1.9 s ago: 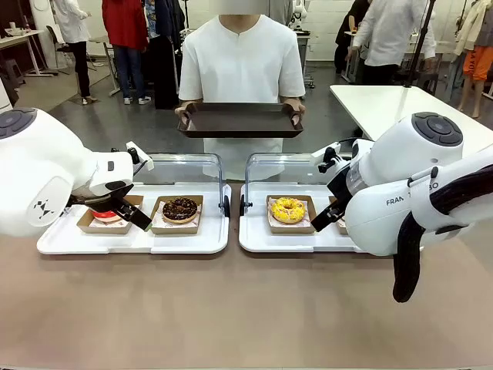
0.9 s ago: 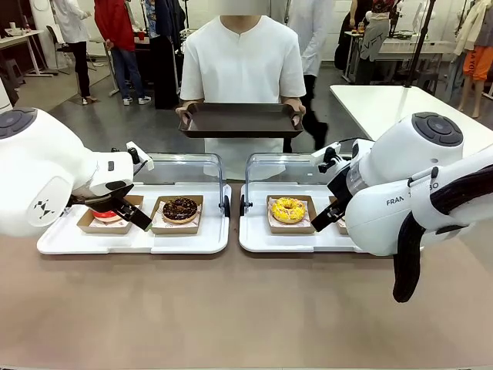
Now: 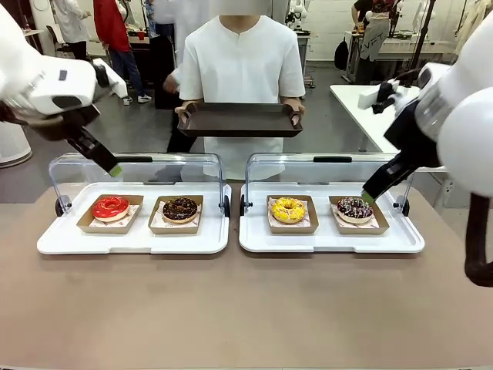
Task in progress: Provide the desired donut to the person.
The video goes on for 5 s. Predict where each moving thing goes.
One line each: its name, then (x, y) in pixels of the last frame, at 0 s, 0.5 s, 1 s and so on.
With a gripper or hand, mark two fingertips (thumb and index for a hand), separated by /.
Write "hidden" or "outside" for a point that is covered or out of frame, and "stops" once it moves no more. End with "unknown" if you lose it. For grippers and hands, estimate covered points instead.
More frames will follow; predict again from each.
hand on the right: (294, 109)/(294, 123) (293, 108)/(293, 122) (293, 108)/(293, 122) (294, 108)/(294, 122) (294, 108)/(294, 122) (294, 109)/(295, 122) (294, 109)/(295, 122) (295, 109)/(295, 123) (301, 107)/(306, 116) (312, 103)/(324, 105) (349, 117)/(358, 128)
robot's left gripper: (117, 174)/(91, 152) (94, 160)/(65, 138) (96, 161)/(67, 139) (97, 161)/(69, 139) (90, 141)/(87, 130) (31, 128)/(45, 119) outside/(9, 117) outside outside outside outside
robot's right gripper: (398, 178)/(366, 199) (422, 151)/(386, 176) (424, 150)/(387, 176) (423, 150)/(387, 175) (419, 143)/(405, 158) (438, 128)/(440, 143) (483, 133)/outside outside outside (488, 125)/outside outside

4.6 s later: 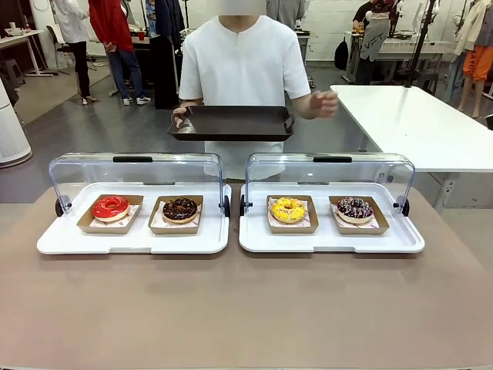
hand on the right: (317, 95)/(330, 93) (357, 123)/(364, 136) (362, 126)/(371, 146) (359, 122)/(370, 143) (356, 119)/(368, 140) (356, 117)/(366, 139) (359, 118)/(366, 141) stops
robot's right gripper: (489, 125)/outside outside outside outside outside (491, 126)/outside (465, 129)/(482, 143) (407, 147)/(417, 167) (394, 161)/(403, 182) (395, 161)/(404, 182) (391, 165)/(402, 188)

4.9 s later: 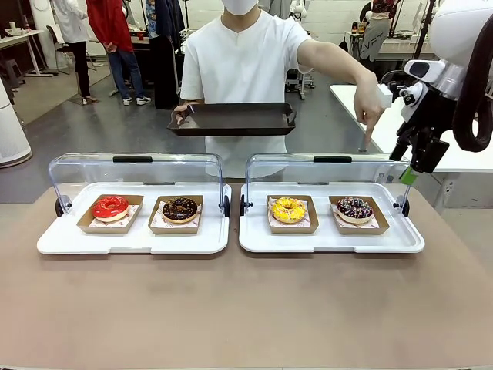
hand on the right: (360, 120)/(367, 143) (357, 121)/(364, 146) (354, 120)/(362, 143) (353, 119)/(360, 146) (351, 118)/(358, 147) (351, 118)/(358, 147) (351, 119)/(358, 147) (351, 121)/(358, 148) (353, 122)/(360, 148) (353, 122)/(359, 144) (346, 120)/(353, 133)
robot's right gripper: (393, 162)/(403, 184) (387, 185)/(404, 210) (383, 196)/(396, 221) (376, 206)/(388, 229) (375, 206)/(387, 229) (375, 206)/(386, 229) (375, 208)/(387, 232) (378, 216)/(389, 241) (375, 219)/(387, 244) stops

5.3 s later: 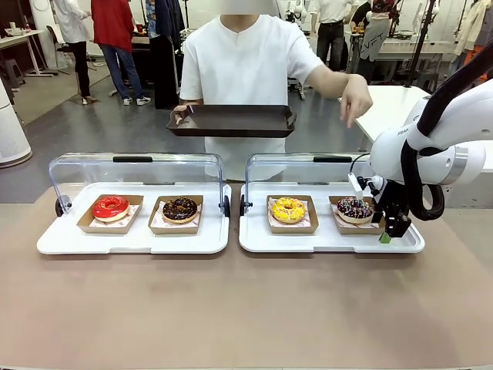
chocolate donut with white sprinkles in paper box: (357, 214) (357, 214) (357, 217) (362, 214) (366, 211) (377, 193) (387, 164) (384, 150) (383, 149) (383, 149) (369, 137)
dark brown serving tray: (230, 121) (232, 123) (237, 123) (244, 123) (251, 123) (252, 123) (244, 123) (240, 121) (235, 133) (232, 139) (232, 139)
hand on the left: (186, 108)/(178, 123) (186, 108)/(179, 124) (190, 109)/(183, 126) (194, 109)/(188, 124) (199, 109)/(193, 123) (200, 109)/(193, 123) (190, 110)/(184, 122) (183, 109)/(176, 122) (175, 116)/(167, 131) (170, 121)/(162, 136) (170, 122)/(161, 138)
hand on the right: (343, 118)/(349, 127) (312, 117)/(319, 127) (291, 111)/(296, 129) (298, 111)/(303, 129) (304, 111)/(310, 129) (305, 111)/(310, 129) (298, 109)/(304, 127) (297, 105)/(304, 123) (298, 115)/(306, 136) (298, 120)/(306, 142) (298, 120)/(306, 143)
robot's right gripper: (377, 233)/(378, 237) (376, 233)/(379, 239) (377, 236)/(377, 236) (376, 233)/(376, 234) (393, 227)/(393, 228) (414, 203)/(414, 204) (428, 165)/(429, 165) (423, 159)/(424, 159) stops

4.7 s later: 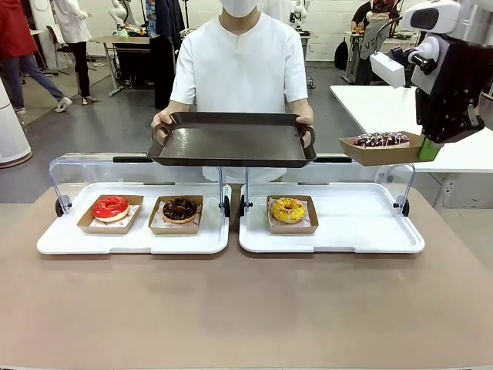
chocolate donut with white sprinkles in paper box: (383, 149) (359, 129) (336, 110) (310, 94) (283, 95) (280, 102) (279, 106) (278, 117) (279, 124) (281, 127) (281, 131)
robot's right gripper: (424, 157)/(424, 158) (424, 157)/(424, 158) (402, 122)/(402, 123) (327, 99)/(327, 100) (301, 101)/(301, 102) (298, 106)/(298, 107) (296, 112)/(296, 112) (293, 125)/(293, 125) (296, 130)/(296, 130) (297, 131)/(298, 135) (296, 125)/(299, 137)

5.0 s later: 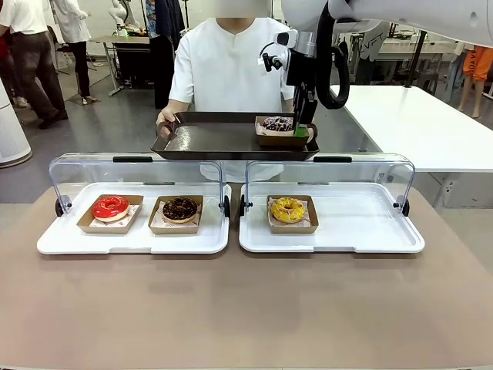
chocolate donut with white sprinkles in paper box: (281, 131) (279, 130) (277, 130) (279, 130) (283, 130) (285, 121) (286, 117) (283, 117) stops
dark brown serving tray: (235, 136) (233, 136) (231, 136) (233, 136) (240, 134) (244, 125) (250, 121) stops
hand on the left: (174, 120)/(165, 135) (170, 121)/(163, 138) (169, 121)/(161, 138) (171, 121)/(163, 137) (179, 118)/(171, 133) (187, 111)/(181, 126) (196, 109)/(190, 122) (196, 109)/(192, 121) (197, 109)/(192, 121) (197, 106)/(193, 122) (174, 92)/(167, 90)
hand on the right: (304, 119)/(310, 139) (302, 120)/(307, 139) (301, 120)/(306, 139) (302, 120)/(308, 138) (306, 119)/(311, 137) (307, 113)/(311, 129) (302, 106)/(310, 123) stops
robot's right gripper: (296, 125)/(299, 137) (296, 121)/(300, 136) (296, 120)/(301, 135) (296, 120)/(301, 135) (296, 120)/(301, 135) (295, 108)/(300, 123) (368, 62)/(378, 79) (429, 108)/(446, 125) (467, 118)/(483, 137) (465, 116)/(483, 133) (466, 116)/(484, 133)

